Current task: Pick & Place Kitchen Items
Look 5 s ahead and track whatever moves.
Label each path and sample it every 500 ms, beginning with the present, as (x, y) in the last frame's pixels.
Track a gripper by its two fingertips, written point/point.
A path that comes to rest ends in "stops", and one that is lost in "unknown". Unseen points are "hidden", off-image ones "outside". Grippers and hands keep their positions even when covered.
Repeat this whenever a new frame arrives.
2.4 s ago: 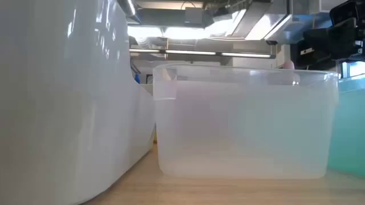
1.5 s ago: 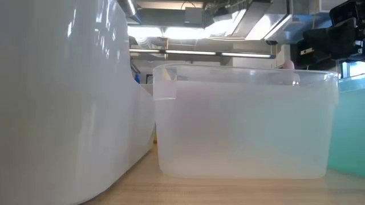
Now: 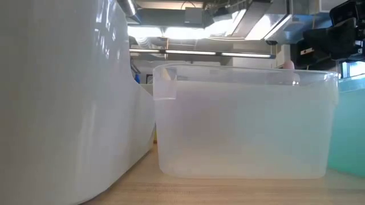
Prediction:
robot's left gripper: (103, 58)/(103, 57) (103, 58)/(103, 57) (103, 58)/(103, 57) (103, 58)/(103, 57) (103, 58)/(103, 58) (104, 40)/(104, 39) (106, 39)/(105, 38) (106, 25)/(104, 17) (107, 13)/(106, 5) (123, 29)/(122, 24) (128, 43)/(121, 39)
robot's right gripper: (303, 35)/(302, 35) (303, 35)/(302, 35) (303, 34)/(302, 34) (310, 25)/(296, 32) (323, 1)/(299, 14) (312, 5)/(292, 18) (315, 5)/(294, 19) (315, 7)/(294, 19) (313, 13)/(293, 22) (298, 20)/(285, 26) (298, 20)/(285, 26)

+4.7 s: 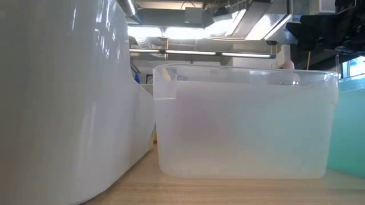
robot's left gripper: (126, 36)/(119, 32) (125, 54)/(120, 51) (122, 61)/(119, 56) (122, 61)/(118, 56) (121, 61)/(118, 55) (121, 62)/(117, 55) (121, 44)/(118, 34) stops
robot's right gripper: (298, 20)/(285, 26) (298, 20)/(285, 26) (298, 20)/(285, 26) (298, 19)/(285, 26) (298, 18)/(285, 24) (300, 12)/(286, 20) (300, 5)/(287, 14) (296, 8)/(285, 17) stops

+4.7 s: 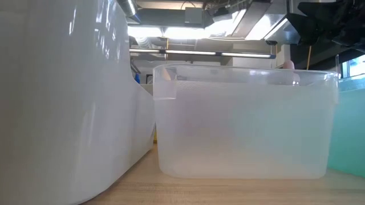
robot's left gripper: (123, 43)/(120, 34) (123, 42)/(120, 34) (123, 42)/(120, 34) (123, 42)/(120, 34) (123, 42)/(120, 34) (123, 42)/(120, 34) (123, 42)/(120, 34) (125, 41)/(121, 35) (125, 38)/(122, 28) (130, 42)/(131, 38) (132, 42)/(133, 36)

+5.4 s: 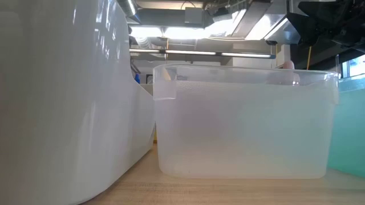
robot's left gripper: (132, 41)/(133, 32) (138, 52)/(138, 39) (124, 59)/(118, 52) (116, 81)/(109, 75) (112, 93)/(104, 87) (108, 106)/(100, 103) (106, 106)/(102, 104) (102, 99)/(98, 97) (110, 26)/(108, 17) outside (95, 38)/(85, 25)
robot's right gripper: (296, 6)/(285, 16) (295, 12)/(283, 22) (294, 15)/(282, 25) (293, 19)/(282, 28) stops

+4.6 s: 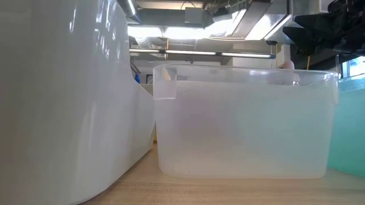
robot's left gripper: (95, 2)/outside (96, 48)/(86, 38) (98, 74)/(88, 68) (102, 89)/(92, 86) (105, 90)/(95, 87) (105, 90)/(95, 87) (104, 90)/(93, 87) (106, 90)/(98, 87) (109, 97)/(101, 95) (108, 99)/(99, 97) (111, 99)/(98, 97)

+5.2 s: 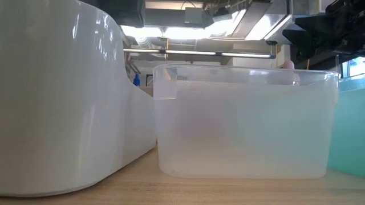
robot's left gripper: (112, 99)/(98, 96) (113, 98)/(97, 96) (116, 93)/(101, 90) (114, 93)/(100, 88) (104, 82)/(89, 76) (105, 74)/(88, 68) (156, 30)/(147, 28) (168, 21)/(159, 22) outside/(162, 4) outside (130, 3)/outside
robot's right gripper: (293, 23)/(281, 33) (293, 23)/(281, 33) (293, 23)/(281, 33) (290, 25)/(280, 34) (286, 27)/(278, 36) (286, 32)/(285, 39) (290, 19)/(288, 31) (296, 9)/(288, 28) (311, 27)/(301, 44) (291, 61)/(297, 69) (291, 72)/(298, 78)

